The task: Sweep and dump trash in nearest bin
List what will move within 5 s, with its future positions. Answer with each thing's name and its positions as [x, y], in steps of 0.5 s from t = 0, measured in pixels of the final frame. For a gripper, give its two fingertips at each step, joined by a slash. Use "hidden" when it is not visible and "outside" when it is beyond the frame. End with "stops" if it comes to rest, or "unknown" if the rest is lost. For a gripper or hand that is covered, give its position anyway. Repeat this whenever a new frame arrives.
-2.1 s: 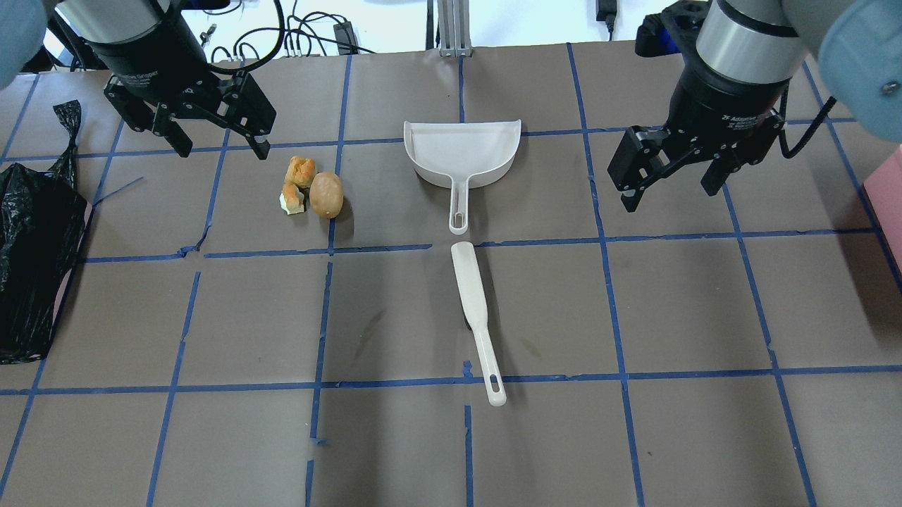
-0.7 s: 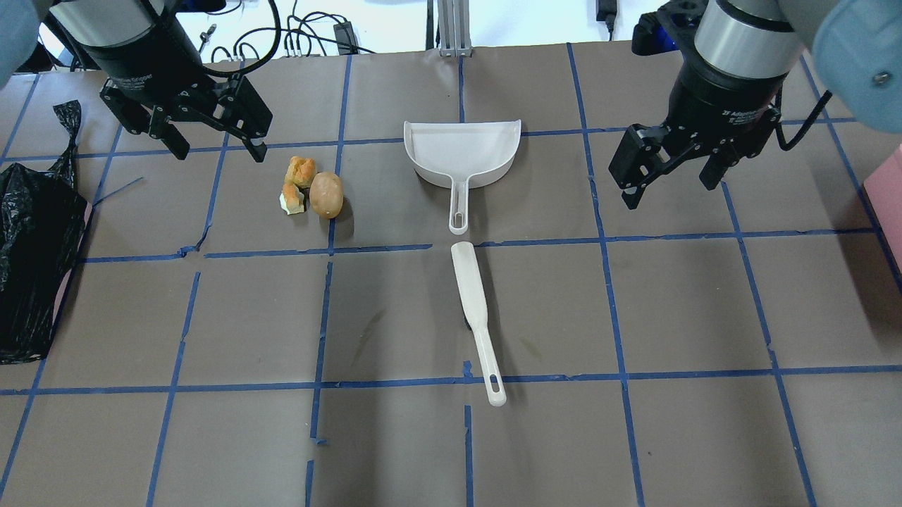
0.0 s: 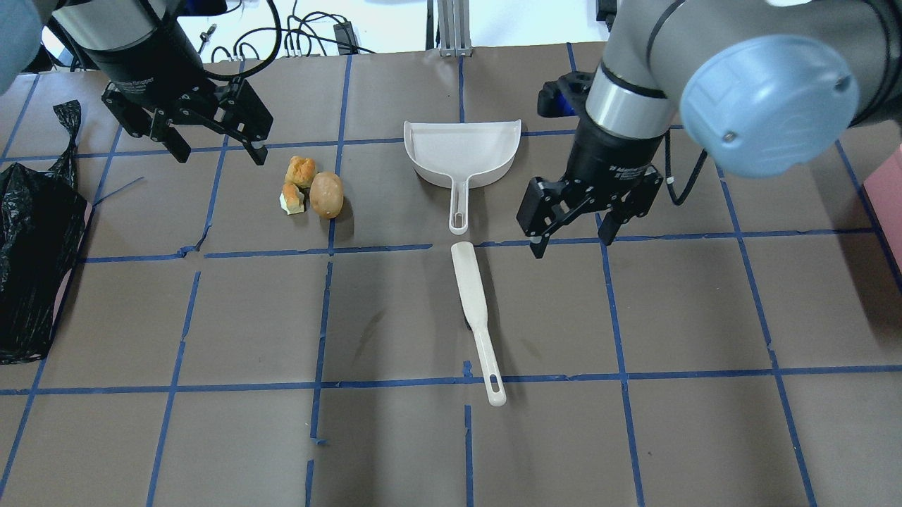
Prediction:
white hand brush: [476, 318] [476, 318] [476, 318] [476, 318] [476, 318] [477, 318] [485, 319] [494, 321] [528, 314] [586, 300] [622, 295]
robot's left gripper: [193, 160]/[263, 162] [197, 164]/[266, 165] [227, 175]/[290, 174] [268, 184]/[325, 186] [295, 190]/[349, 196] [302, 189]/[355, 195] [315, 182]/[366, 188] [365, 170]/[414, 175] [414, 172]/[463, 175] [431, 187]/[480, 188] [446, 209]/[496, 214]
robot's right gripper: [539, 251]/[602, 240] [483, 308]/[545, 298] [471, 354]/[527, 341] [474, 361]/[527, 347] [469, 372]/[516, 358] [474, 376]/[511, 364] [484, 373]/[500, 368] [495, 374]/[511, 370] [534, 367]/[552, 365] [575, 350]/[594, 354] [594, 340]/[611, 349]

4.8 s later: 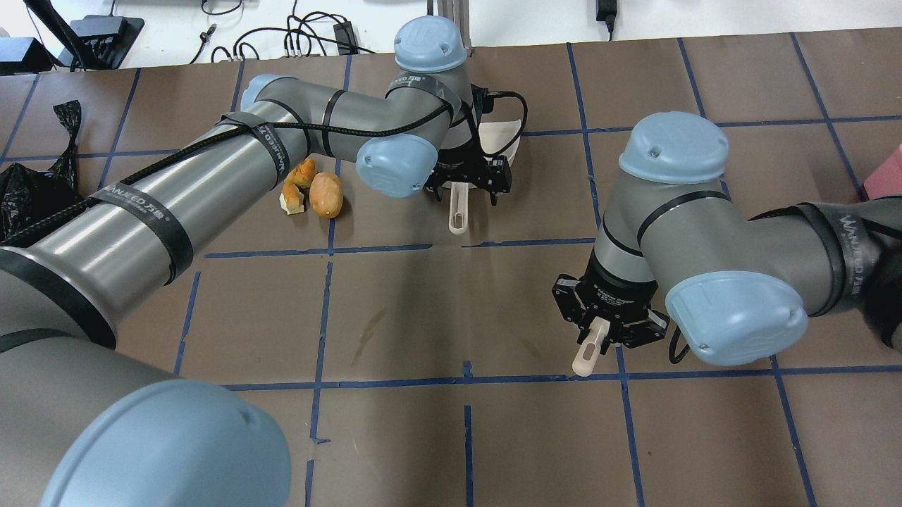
white hand brush: [615, 293] [635, 297] [648, 305] [659, 309] [662, 310] [660, 308] [656, 307] [616, 294] [543, 278] [472, 268] [416, 264]
white dustpan: [461, 159] [461, 159] [461, 159] [468, 155] [424, 137] [367, 119] [307, 139] [238, 169] [197, 194] [196, 201] [217, 196]
robot's left gripper: [444, 200]/[494, 203] [444, 217]/[494, 222] [445, 219]/[485, 222] [456, 212]/[474, 213] [395, 179]/[413, 179] [311, 155]/[330, 159] [222, 170]/[237, 180] [124, 190]/[129, 204] [84, 191]/[84, 207] [91, 195]/[88, 210] [124, 186]/[122, 201]
robot's right gripper: [584, 341]/[602, 349] [611, 340]/[629, 349] [619, 353]/[637, 360] [635, 359]/[654, 364] [637, 361]/[656, 365] [634, 361]/[652, 364] [632, 360]/[651, 363] [608, 347]/[627, 349] [514, 322]/[531, 322] [429, 323]/[443, 324] [368, 314]/[381, 315]

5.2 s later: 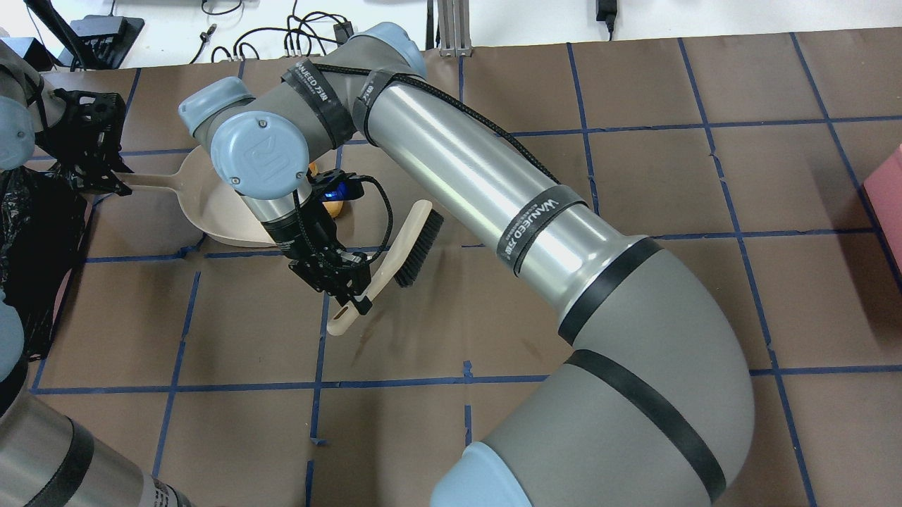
white hand brush: [392, 262] [381, 257] [380, 253] [374, 246] [362, 231] [355, 210] [346, 203] [319, 197] [286, 192] [264, 192] [258, 193]
robot's right gripper: [356, 310]/[368, 311] [346, 302]/[358, 304] [348, 300]/[360, 301] [346, 297]/[358, 298] [335, 280]/[347, 281] [330, 258]/[343, 258] [324, 252]/[337, 252] [301, 255]/[315, 254] [276, 244]/[291, 242] [268, 247]/[283, 243] [262, 247]/[277, 242]

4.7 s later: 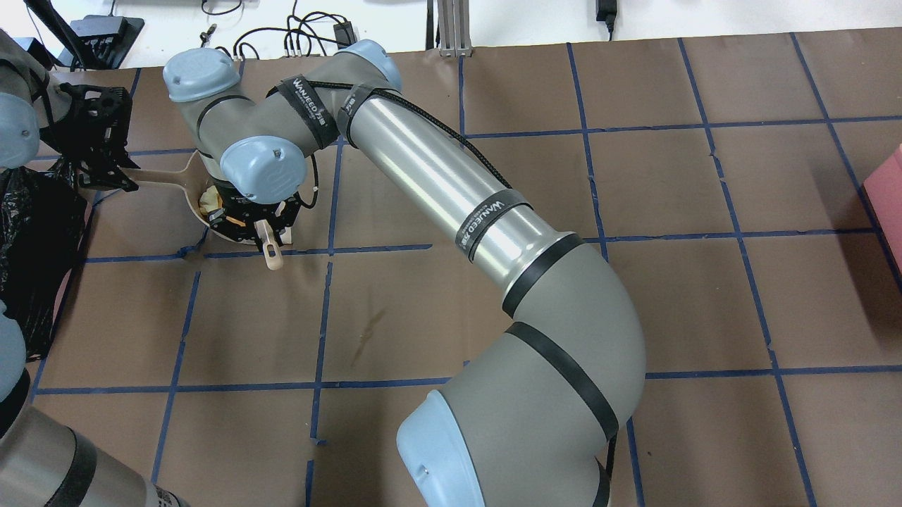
white hand brush: [258, 193] [259, 193] [261, 182] [284, 155] [345, 174] [402, 190] [450, 195] [457, 208] [440, 212] [416, 201] [385, 194]
white dustpan: [231, 189] [240, 190] [246, 190] [251, 190] [253, 190] [255, 190] [255, 190] [255, 190] [254, 190] [258, 193] [262, 195]
brown oval bread roll: hidden hidden hidden [312, 207] [384, 199] [439, 191] hidden [440, 189] [428, 186] [402, 181] hidden
pale bread chunk: [214, 201] [223, 202] [230, 203] [237, 203] [239, 205] [241, 207] [241, 207] [241, 207] [240, 207] [244, 209] [249, 211]
robot's left gripper: [138, 179]/[136, 194] [147, 182]/[146, 197] [156, 185]/[154, 200] [160, 187]/[158, 201] [165, 197]/[164, 211] [164, 197]/[164, 211] [164, 197]/[164, 211] [164, 196]/[164, 211] [162, 195]/[162, 210] [165, 198]/[165, 212] [173, 201]/[173, 215]
robot's right gripper: [264, 247]/[280, 243] [266, 249]/[281, 243] [275, 242]/[290, 236] [301, 212]/[316, 206] [345, 228]/[362, 223] [387, 242]/[403, 240] [416, 238]/[430, 240] [421, 253]/[433, 256] [402, 259]/[414, 262] [387, 242]/[400, 245] [367, 237]/[380, 239]

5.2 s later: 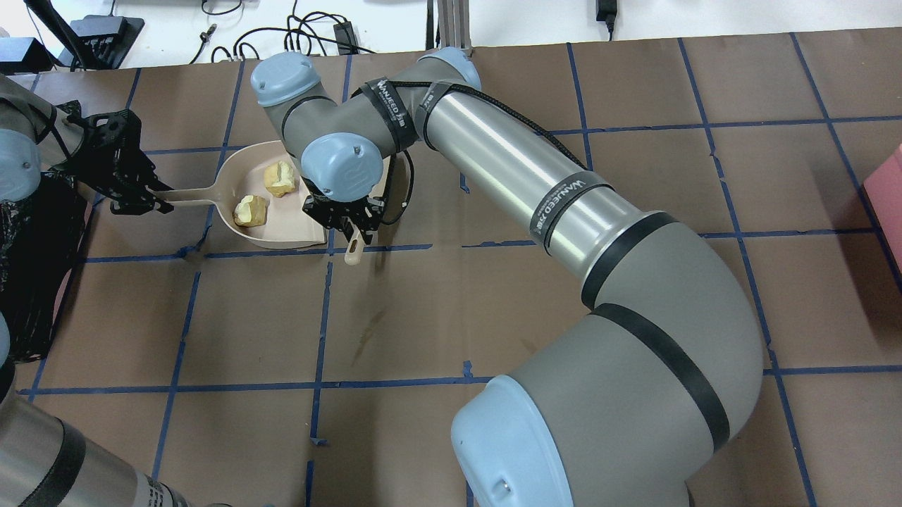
white hand brush: [371, 194] [348, 194] [331, 195] [324, 195] [323, 198] [343, 194] [369, 192] [385, 200] [402, 214] [420, 240] [438, 267]
white dustpan: [264, 196] [264, 195] [265, 194] [268, 192] [273, 192] [276, 189] [277, 187] [276, 185] [258, 178] [206, 160] [153, 143]
brown oval bread roll: hidden hidden hidden [279, 172] [280, 168] [284, 160] [287, 153] [284, 153] [265, 146] [209, 128] [154, 110]
golden crust bread chunk: [280, 179] [278, 180] [277, 183] [277, 192] [282, 195] [287, 193] [289, 190] [287, 187] [270, 180] [219, 163] [169, 145]
pale bread chunk: [251, 211] [251, 210] [253, 212] [258, 217] [264, 219] [269, 216] [270, 214] [270, 211] [254, 205] [207, 189] [159, 173]
robot's left gripper: [174, 201]/[173, 215] [174, 200]/[173, 214] [173, 199]/[172, 213] [175, 196]/[175, 210] [183, 196]/[183, 210] [187, 194]/[187, 208] [187, 193]/[188, 207] [187, 190]/[189, 204] [180, 190]/[183, 204] [137, 181]/[142, 194] [78, 171]/[84, 185]
robot's right gripper: [355, 240]/[369, 240] [341, 242]/[355, 241] [333, 240]/[346, 237] [335, 242]/[348, 236] [342, 249]/[354, 243] [370, 245]/[382, 238] [390, 241]/[403, 233] [400, 244]/[413, 236] [406, 268]/[421, 263] [426, 322]/[442, 321] [436, 341]/[453, 339]

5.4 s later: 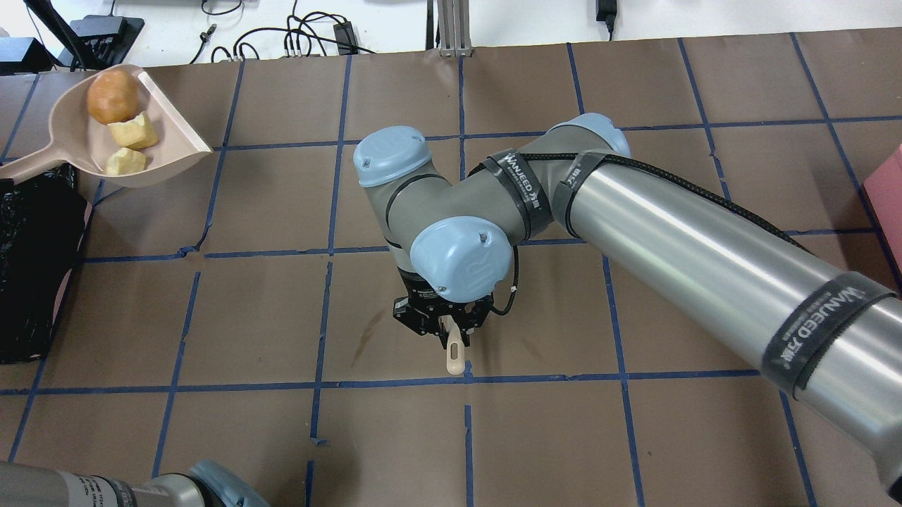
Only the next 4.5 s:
white dustpan: [116, 131] [35, 134] hidden [0, 279] hidden hidden hidden hidden hidden hidden
brown oval bread roll: [114, 97] [10, 101] hidden hidden [1, 245] hidden hidden hidden hidden hidden
golden crust bread chunk: [133, 132] [38, 134] hidden hidden hidden hidden hidden hidden hidden hidden
pale bread chunk: [125, 162] [35, 165] hidden hidden hidden hidden hidden hidden hidden hidden
robot's left gripper: [9, 175]/[18, 189] outside outside outside outside outside outside outside outside outside
robot's right gripper: [449, 345]/[466, 343] [455, 357]/[472, 355] [443, 356]/[477, 352] [426, 335]/[482, 329] [436, 249]/[495, 243] [520, 168]/[582, 159] [592, 135]/[660, 125] [608, 174]/[681, 160] [613, 181]/[687, 167] [616, 175]/[690, 161]

